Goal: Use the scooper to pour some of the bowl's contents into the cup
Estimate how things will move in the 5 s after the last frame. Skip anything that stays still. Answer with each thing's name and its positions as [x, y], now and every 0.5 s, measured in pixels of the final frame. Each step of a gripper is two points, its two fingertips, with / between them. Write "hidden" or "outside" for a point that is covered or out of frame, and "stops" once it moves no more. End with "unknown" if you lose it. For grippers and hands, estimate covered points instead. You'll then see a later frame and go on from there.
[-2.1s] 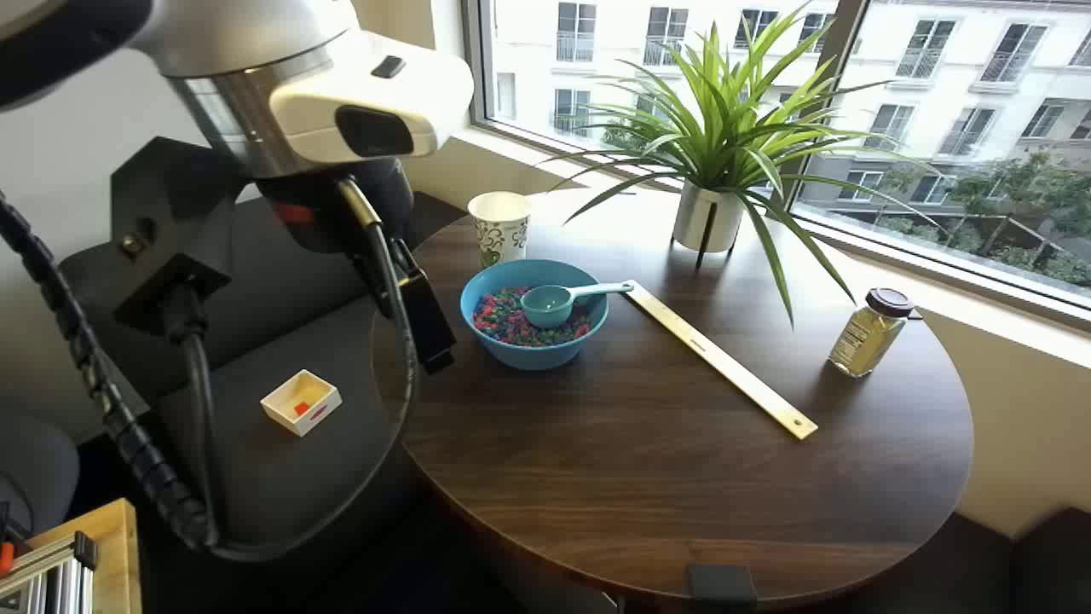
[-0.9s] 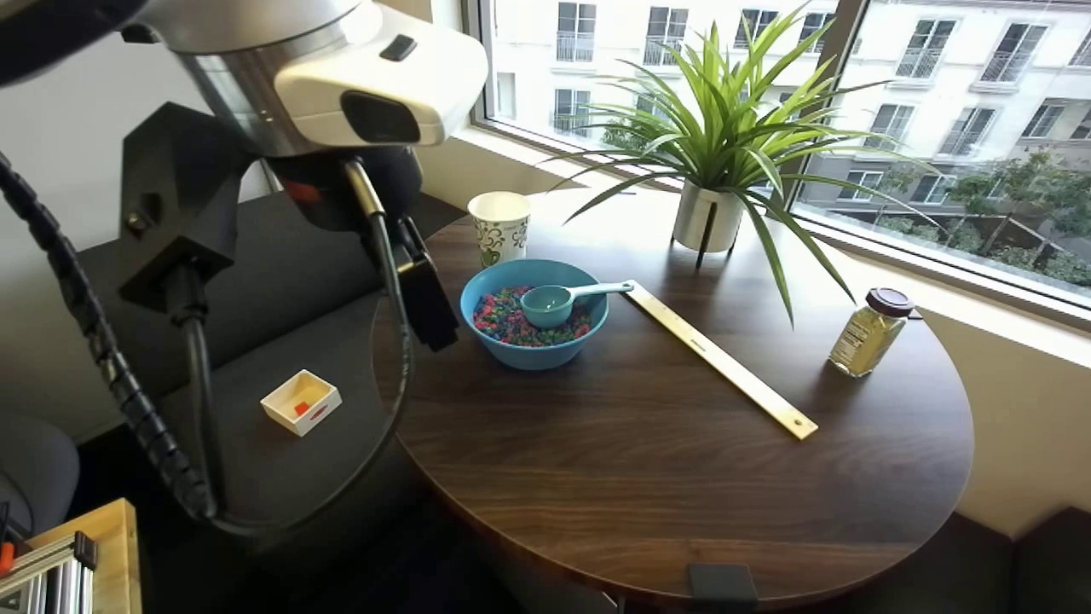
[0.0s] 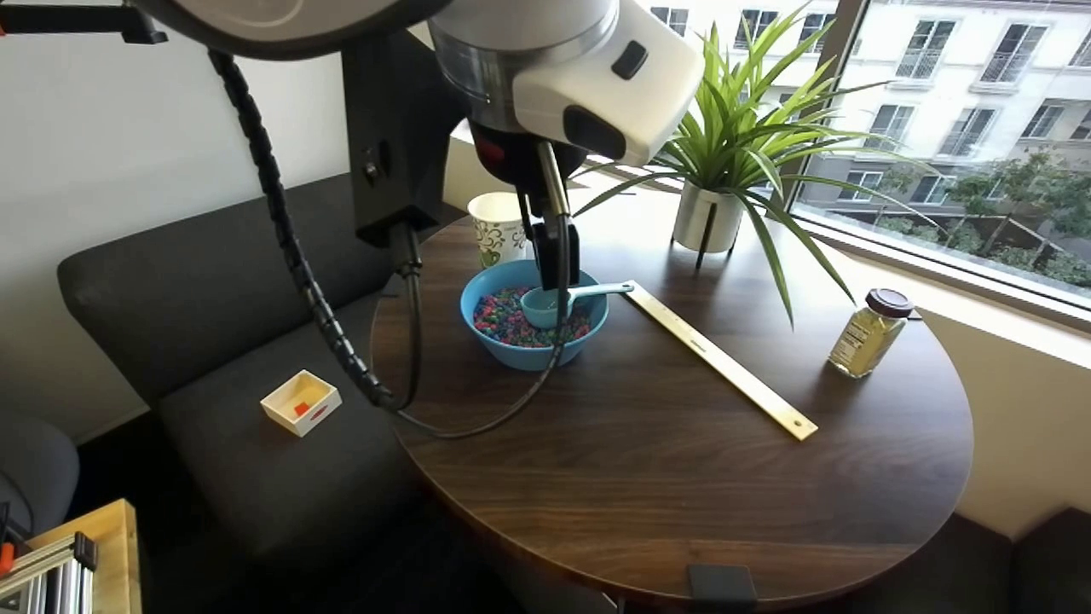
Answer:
teal measuring scoop: [568, 302] [568, 302] [568, 302] [568, 302] [568, 302] [568, 302] [569, 302] [573, 301] [580, 292] [574, 263] [556, 247]
gripper: [553, 279]/[531, 198] [614, 247]/[586, 178] [646, 271]/[616, 207] [653, 298]/[620, 242] [655, 295]/[624, 245] [659, 302]/[632, 259] [636, 311]/[614, 276] [621, 305]/[613, 292] [635, 300]/[633, 296] [630, 261]/[629, 256] [632, 204]/[630, 197]

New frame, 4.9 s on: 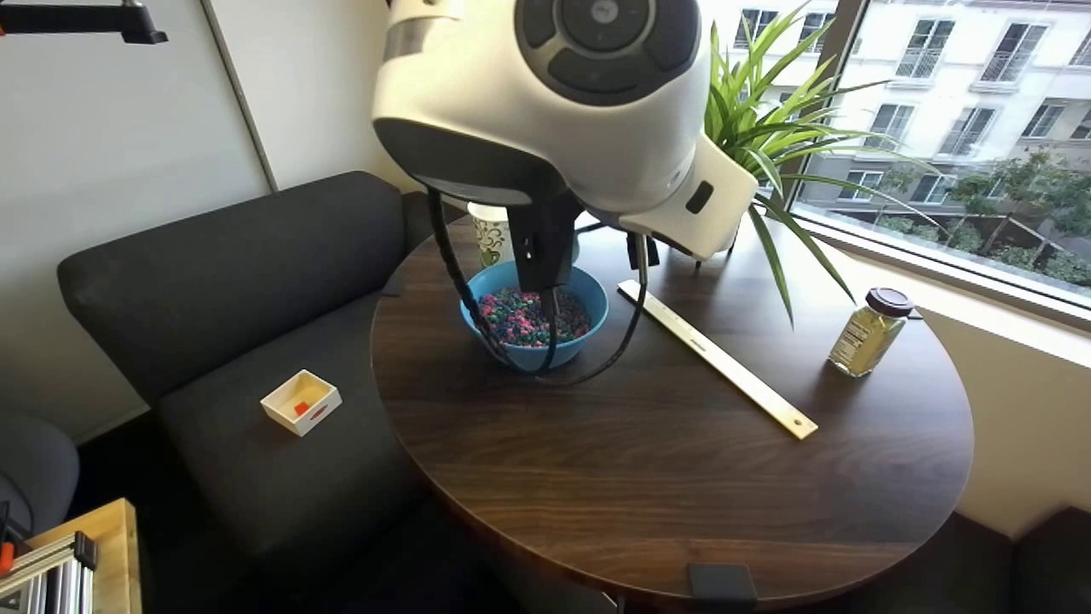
teal measuring scoop: [569, 241] [520, 266] [508, 249] [516, 237] [550, 247] [561, 262] [571, 275] [582, 287] hidden hidden hidden
blue bowl of colorful beads: [534, 314] [534, 314] [534, 314] [534, 314] [534, 314] [534, 314] [534, 314] [534, 314] [526, 315] [516, 317] [508, 319]
gripper: [633, 230]/[632, 223] [586, 236]/[584, 229] [575, 219]/[573, 212] [578, 204]/[576, 198] [613, 180]/[609, 174] [615, 211]/[612, 205] [619, 209]/[614, 205] [610, 220]/[604, 218] [564, 242]/[559, 239] [571, 258]/[567, 253] [582, 279]/[579, 274]

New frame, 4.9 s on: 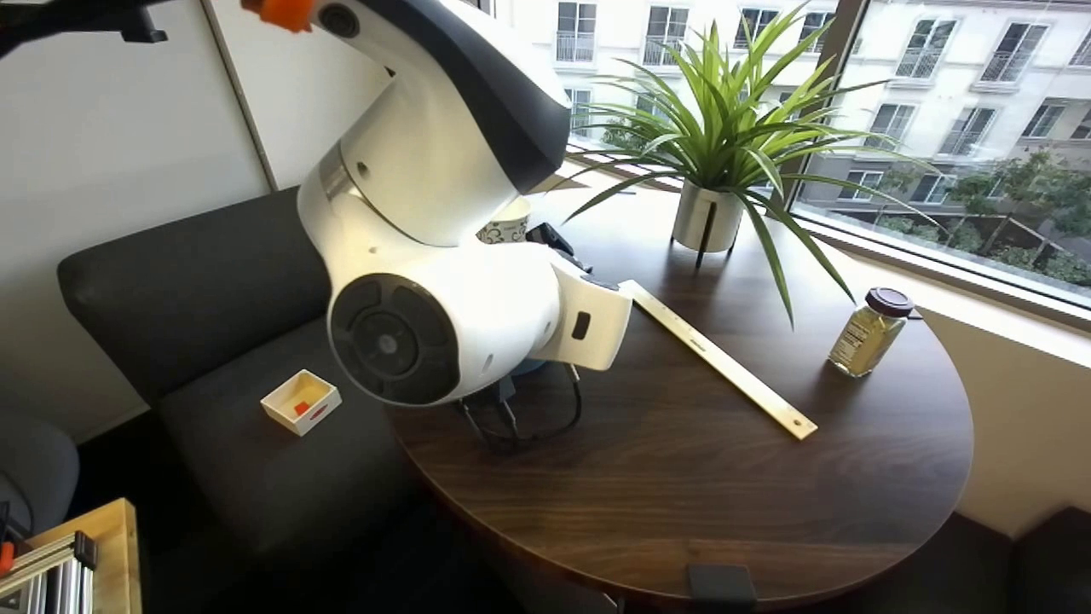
gripper: [581, 277]/[579, 272] [584, 271]/[583, 265] [593, 249]/[594, 243] [585, 191]/[587, 185] [541, 140]/[540, 133] [529, 137]/[528, 131] [557, 135]/[557, 128] [574, 135]/[573, 128] [580, 128]/[578, 122] [609, 116]/[607, 110] [587, 118]/[584, 112]

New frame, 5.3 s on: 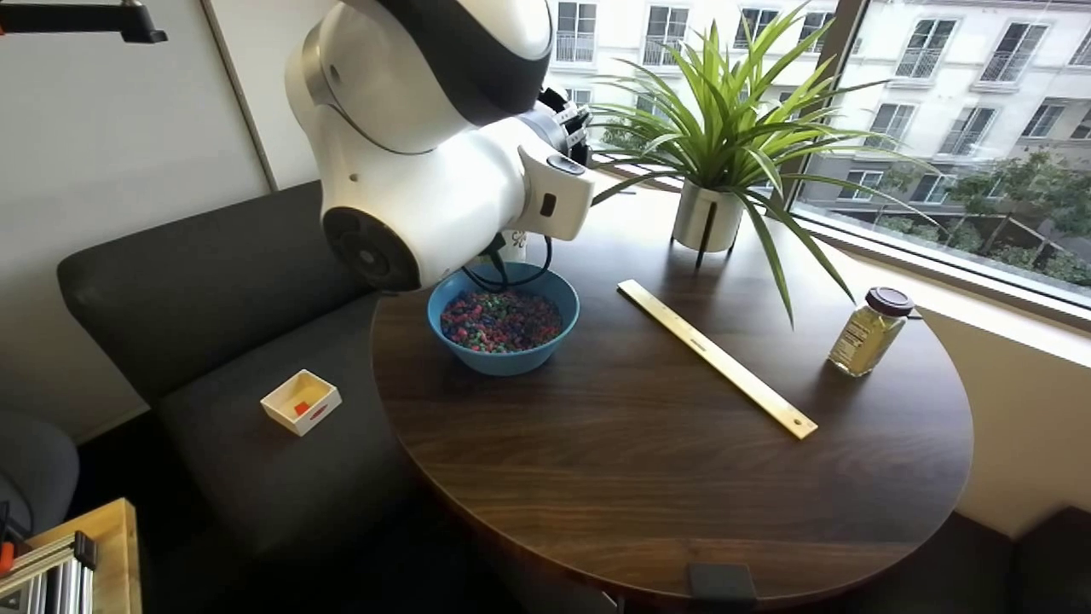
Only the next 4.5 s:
gripper: [580, 120]/[578, 114] [569, 119]/[565, 113] [551, 115]/[547, 111] [532, 109]/[528, 105] [528, 110]/[523, 108] [507, 111]/[501, 109] [495, 100]/[489, 100] [503, 87]/[497, 86] [583, 50]/[577, 46] [665, 143]/[659, 138]

